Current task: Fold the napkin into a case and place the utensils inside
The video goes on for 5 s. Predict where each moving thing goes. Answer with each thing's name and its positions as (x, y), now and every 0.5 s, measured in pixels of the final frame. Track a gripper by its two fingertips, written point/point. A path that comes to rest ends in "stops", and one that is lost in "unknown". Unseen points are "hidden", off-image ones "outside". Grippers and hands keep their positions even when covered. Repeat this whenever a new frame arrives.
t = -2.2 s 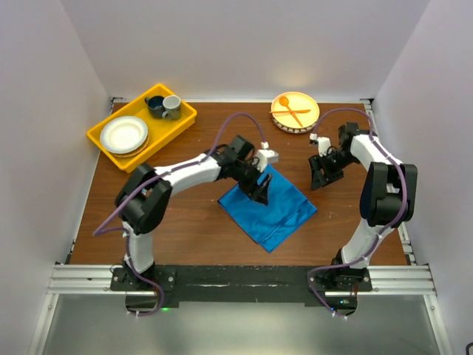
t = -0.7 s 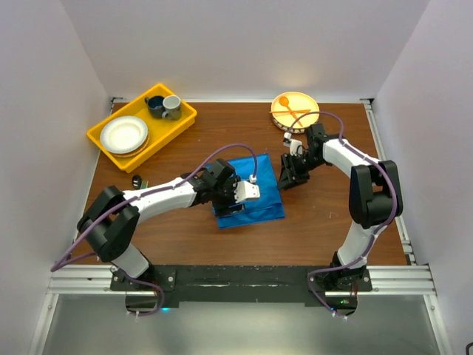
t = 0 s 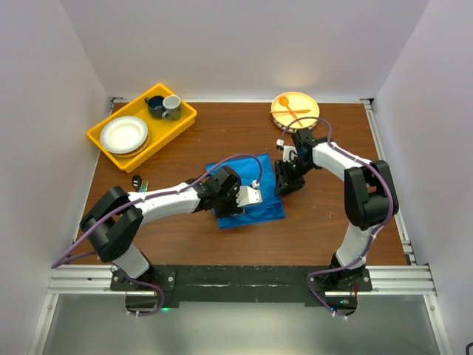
robot's left gripper: (226, 194)/(229, 211) (224, 196)/(227, 214) (224, 200)/(225, 215) (224, 207)/(224, 217) (224, 211)/(224, 213) (224, 211)/(224, 213) (224, 211)/(224, 212) (223, 212)/(223, 212) (225, 207)/(225, 207) (224, 218)/(224, 218) (223, 209)/(223, 209)
robot's right gripper: (275, 195)/(282, 195) (277, 199)/(279, 199) (278, 200)/(278, 200) (277, 199)/(277, 199) (274, 196)/(280, 196) (276, 197)/(282, 197) (276, 199)/(282, 199) (279, 200)/(279, 200) (278, 199)/(278, 199) (280, 207)/(280, 207) (278, 202)/(278, 202)

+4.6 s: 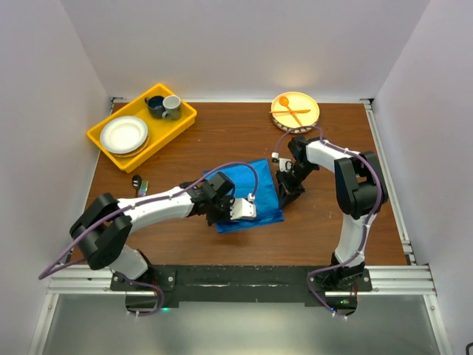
blue cloth napkin: (244, 196) (242, 185) (242, 186) (242, 188) (241, 187) (241, 186) (243, 187) stops
robot's left gripper: (223, 219)/(223, 219) (222, 208)/(222, 208) (223, 202)/(223, 202) (221, 213)/(221, 213) (221, 214)/(221, 214) (222, 213)/(222, 213) (224, 214)/(224, 214) (216, 192)/(222, 215) (216, 142)/(232, 156) (234, 155)/(244, 153) (237, 164)/(246, 156)
robot's right gripper: (280, 207)/(280, 207) (278, 201)/(278, 201) (278, 191)/(278, 191) (279, 202)/(279, 202) (279, 202)/(279, 202) (279, 196)/(279, 196) (281, 202)/(281, 202) (281, 208)/(284, 208) (269, 154)/(286, 149) (247, 145)/(258, 151) (240, 150)/(251, 159)

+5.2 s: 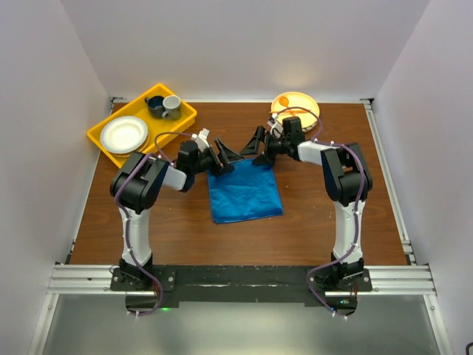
robot's left gripper: (234, 166)/(243, 158) (212, 166)/(219, 155) (220, 157)/(227, 148) (230, 158)/(239, 148) (220, 163)/(230, 152) stops
robot's right gripper: (240, 154)/(252, 163) (242, 156)/(254, 163) (242, 151)/(252, 160) (236, 145)/(245, 154) (237, 150)/(247, 159) (243, 158)/(252, 165) (252, 188)/(262, 197) (257, 193)/(265, 201) (253, 202)/(262, 212) (247, 205)/(256, 214) (252, 205)/(258, 214)

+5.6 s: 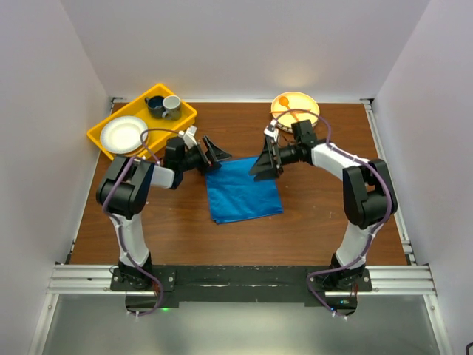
blue cloth napkin: (243, 190) (243, 190) (244, 194) (245, 208) stops
robot's left gripper: (221, 164)/(231, 156) (220, 162)/(231, 155) (220, 176)/(233, 171) (220, 189)/(234, 192) (238, 214)/(237, 224) (242, 241)/(238, 251) (247, 247)/(246, 251) (245, 244)/(245, 244) (250, 202)/(250, 202) (243, 175)/(243, 175) (239, 176)/(239, 176)
robot's right gripper: (250, 173)/(254, 180) (246, 164)/(252, 174) (251, 169)/(253, 171) (240, 184)/(242, 184) (248, 174)/(250, 173) (258, 190)/(260, 189) (258, 190)/(260, 190) (257, 191)/(259, 190) (258, 171)/(265, 170) (268, 172)/(278, 172) (269, 176)/(278, 176)

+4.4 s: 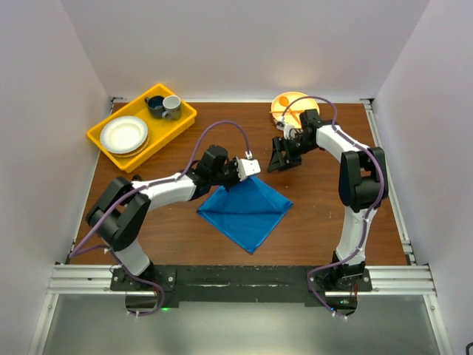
blue cloth napkin: (245, 209) (245, 209) (245, 209) (245, 209) (243, 210) (241, 211) (238, 208) (240, 199) (242, 194) stops
robot's left gripper: (245, 178)/(245, 178) (240, 177)/(240, 177) (237, 173)/(237, 173) (236, 172)/(236, 172) (224, 165)/(232, 173) (221, 181)/(226, 185) (222, 170)/(223, 170) (215, 161)/(221, 164) (208, 142)/(218, 148) (226, 167)/(228, 168) (234, 181)/(236, 181)
robot's right gripper: (268, 171)/(278, 170) (269, 175)/(278, 174) (270, 182)/(278, 181) (271, 187)/(278, 186) (272, 196)/(276, 196) (271, 199)/(272, 199) (268, 193)/(268, 193) (268, 188)/(268, 188) (269, 180)/(278, 181) (257, 176)/(262, 176) (245, 187)/(249, 188)

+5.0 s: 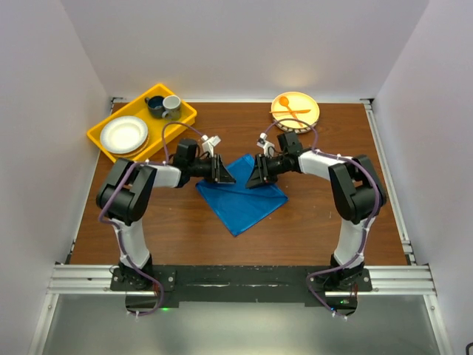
robot's left gripper: (234, 181)/(235, 181) (228, 183)/(232, 181) (228, 180)/(232, 178) (223, 184)/(229, 182) (219, 184)/(224, 181) (231, 179)/(236, 180) (232, 190)/(239, 187) (228, 187)/(233, 184) (221, 160)/(225, 161) (214, 163)/(219, 165) (213, 168)/(218, 171)
robot's right gripper: (245, 187)/(249, 187) (252, 193)/(255, 195) (255, 194)/(257, 196) (255, 194)/(257, 196) (256, 195)/(258, 197) (247, 185)/(252, 189) (247, 190)/(253, 195) (253, 193)/(257, 198) (256, 171)/(258, 171) (260, 188)/(262, 188) (260, 198)/(261, 198)

